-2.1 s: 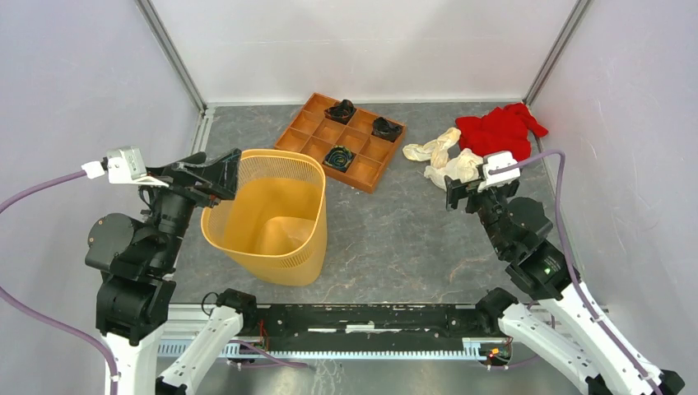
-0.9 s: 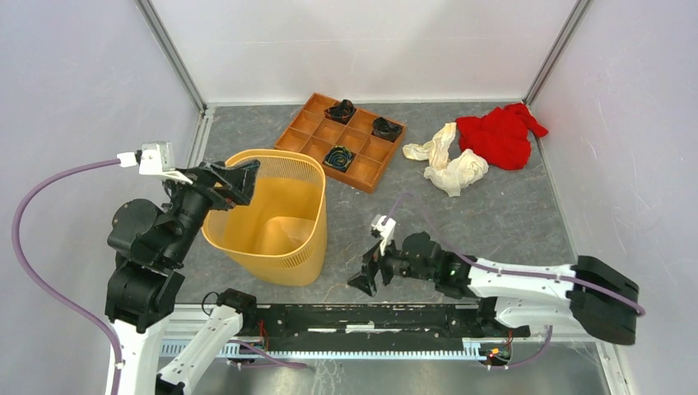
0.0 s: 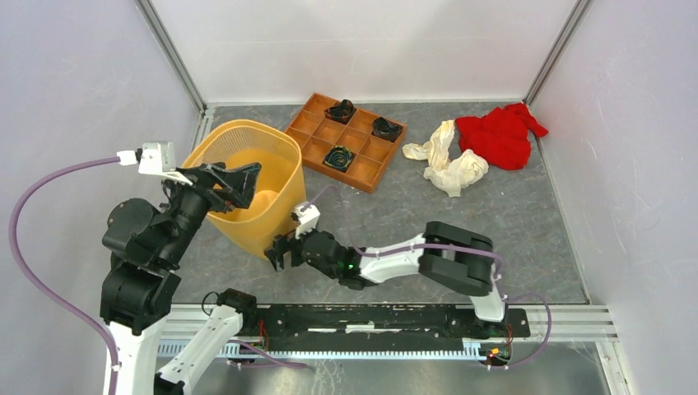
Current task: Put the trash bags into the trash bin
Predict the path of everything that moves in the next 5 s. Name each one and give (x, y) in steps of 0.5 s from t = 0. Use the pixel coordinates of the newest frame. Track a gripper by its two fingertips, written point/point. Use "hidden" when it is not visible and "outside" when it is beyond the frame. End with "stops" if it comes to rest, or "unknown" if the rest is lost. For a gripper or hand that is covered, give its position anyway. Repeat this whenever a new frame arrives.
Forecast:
yellow plastic trash bin: (246, 187) (220, 159) stops
translucent trash bag with yellow rim: (448, 161) (448, 161) (448, 161) (448, 161) (443, 169) (430, 190) (428, 211) (432, 214) (423, 214) (405, 206) (402, 203)
robot's left gripper: (227, 161)/(259, 162) (253, 144)/(282, 149) (305, 131)/(327, 134) (341, 163)/(362, 172) (347, 174)/(366, 185) (350, 179)/(369, 189) (357, 188)/(376, 196) (373, 221)/(390, 224) (379, 219)/(379, 219) (353, 179)/(353, 179) (355, 183)/(355, 183)
robot's right gripper: (266, 248)/(291, 233) (276, 221)/(299, 204) (387, 195)/(417, 183) (426, 142)/(457, 147) (433, 135)/(453, 142) (436, 167)/(436, 167) (439, 202)/(439, 202) (442, 209)/(442, 209) (443, 215)/(443, 215) (459, 184)/(464, 183) (425, 210)/(451, 200)

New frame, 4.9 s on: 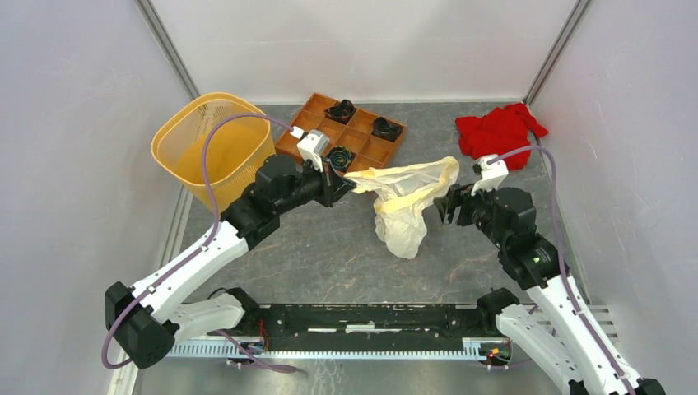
translucent trash bag with yellow rim: (402, 203) (402, 203) (405, 177) (408, 146) (420, 130) (419, 155) (419, 182) (414, 180) (412, 163) (411, 131) (397, 172)
robot's left gripper: (355, 184)/(355, 184) (355, 184)/(355, 184) (349, 183)/(349, 183) (367, 122)/(367, 122) (341, 174)/(341, 174) (329, 103)/(329, 103) (342, 219)/(342, 219) (343, 154)/(343, 154) (365, 151)/(365, 151) (344, 202)/(344, 202) (406, 181)/(406, 181)
robot's right gripper: (434, 199)/(458, 193) (429, 189)/(460, 185) (439, 203)/(442, 203) (448, 119)/(448, 119) (441, 199)/(441, 199) (510, 104)/(510, 104) (439, 234)/(439, 234) (461, 176)/(461, 176) (461, 158)/(461, 158) (455, 211)/(455, 211) (425, 175)/(425, 175)

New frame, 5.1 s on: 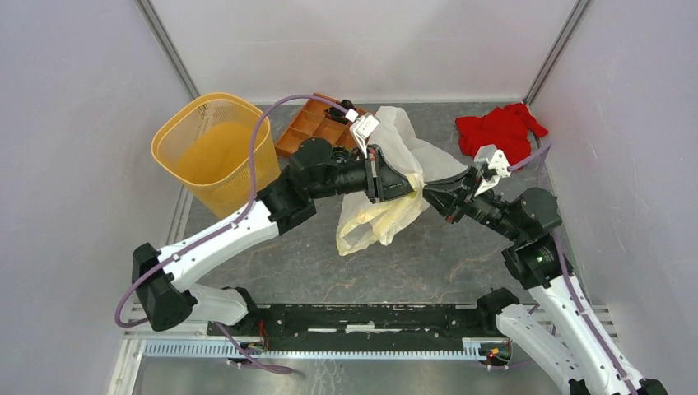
yellow plastic trash bin: (219, 159) (219, 159) (219, 159) (219, 159) (219, 159) (224, 164) (245, 186) (267, 205) (303, 214) stops
translucent trash bag with yellow rim: (393, 183) (383, 204) (390, 207) (415, 202) (447, 200) (468, 198) (485, 188) (486, 177) (441, 148) (359, 95) (268, 115)
robot's left gripper: (419, 186)/(419, 186) (423, 183)/(423, 183) (432, 191)/(432, 191) (407, 173)/(429, 181) (254, 133)/(292, 133) (250, 154)/(272, 156) (278, 179)/(278, 179) (310, 206)/(310, 206) (344, 220)/(357, 228) (272, 184)/(290, 205) (267, 173)/(287, 188)
robot's right gripper: (415, 185)/(416, 184) (410, 202)/(420, 185) (403, 198)/(414, 179) (406, 194)/(406, 194) (450, 196)/(450, 196) (460, 192)/(460, 192) (491, 178)/(491, 178) (522, 147)/(522, 147) (486, 79)/(486, 79) (417, 13)/(417, 13) (298, 43)/(298, 43)

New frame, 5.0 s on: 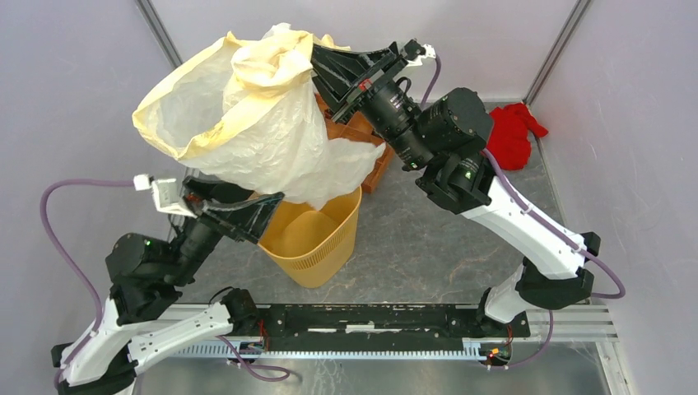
translucent trash bag with yellow rim: (261, 119) (250, 147) (307, 142) (323, 142) (308, 158) (293, 153) (293, 155) (295, 155) (297, 158) (294, 173) (295, 200)
robot's left gripper: (264, 174)/(283, 189) (258, 177)/(259, 178) (294, 176)/(294, 176) (288, 179)/(288, 179) (272, 168)/(272, 168) (268, 168)/(268, 168) (222, 176)/(246, 180) (326, 198)/(341, 205) (301, 210)/(321, 213) (293, 210)/(319, 224) (234, 193)/(259, 187)
robot's right gripper: (298, 43)/(298, 43) (292, 90)/(292, 90) (375, 98)/(375, 98) (405, 85)/(405, 85) (371, 84)/(371, 84) (344, 86)/(344, 86) (349, 81)/(349, 81) (346, 86)/(346, 86) (345, 104)/(345, 104) (334, 128)/(334, 128) (315, 185)/(316, 185)

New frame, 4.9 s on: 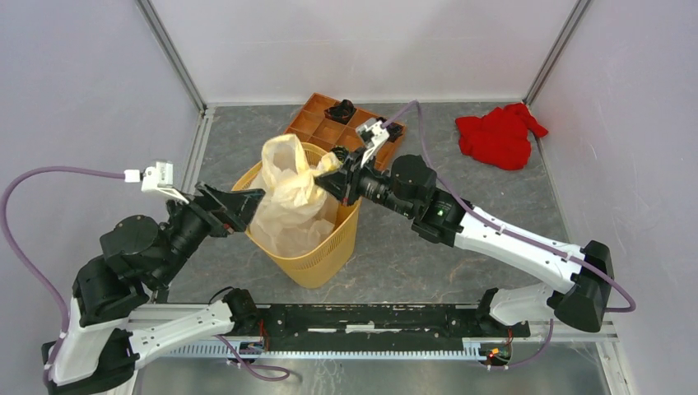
yellow plastic trash bin: (301, 214) (302, 214) (311, 219) (319, 223) (327, 228) (330, 230) (343, 232) (348, 216) (349, 211) (350, 206) (350, 204)
translucent trash bag with yellow rim: (294, 199) (298, 206) (308, 206) (318, 209) (328, 212) (323, 212) (329, 212) (339, 201) (340, 195) (341, 189) (342, 186)
robot's left gripper: (239, 193)/(264, 189) (250, 188)/(276, 179) (278, 184)/(300, 179) (304, 187)/(311, 186) (300, 177)/(300, 177) (262, 187)/(262, 187) (282, 191)/(282, 191) (306, 199)/(306, 199) (302, 193)/(302, 193) (300, 193)/(300, 193) (305, 197)/(305, 197)
robot's right gripper: (315, 179)/(315, 179) (319, 195)/(323, 192) (341, 178)/(350, 171) (351, 169)/(367, 157) (366, 179)/(395, 155) (378, 199)/(402, 184) (386, 179)/(386, 179) (390, 157)/(390, 157) (404, 170)/(436, 149) (367, 182)/(387, 145) (347, 196)/(356, 158)

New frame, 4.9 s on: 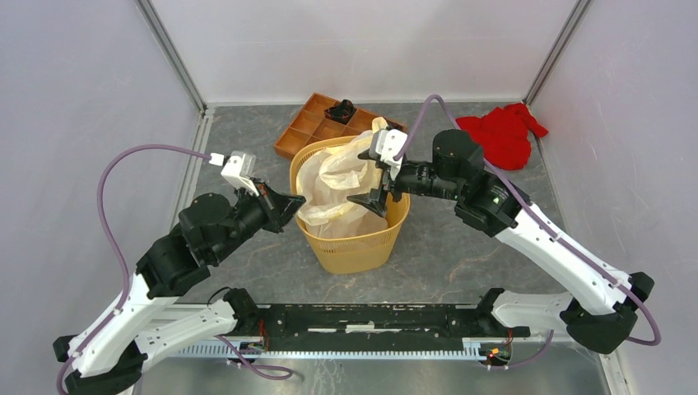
translucent trash bag with yellow rim: (342, 185) (343, 188) (352, 179) (348, 179) (343, 181) (346, 182) (352, 183) (356, 187) (358, 192) stops
robot's left gripper: (305, 197)/(305, 197) (305, 196)/(305, 196) (287, 199)/(287, 199) (279, 212)/(279, 212) (281, 215)/(281, 215) (280, 221)/(280, 221) (288, 227)/(288, 227) (292, 231)/(292, 231) (291, 231)/(291, 231) (262, 233)/(284, 226) (277, 187)/(309, 195)
robot's right gripper: (348, 195)/(358, 157) (336, 190)/(339, 174) (391, 152)/(391, 152) (417, 170)/(441, 160) (359, 188)/(384, 164) (397, 188)/(422, 175) (385, 209)/(415, 192) (400, 228)/(413, 218) (409, 216)/(414, 212) (407, 222)/(436, 203) (427, 189)/(456, 177)

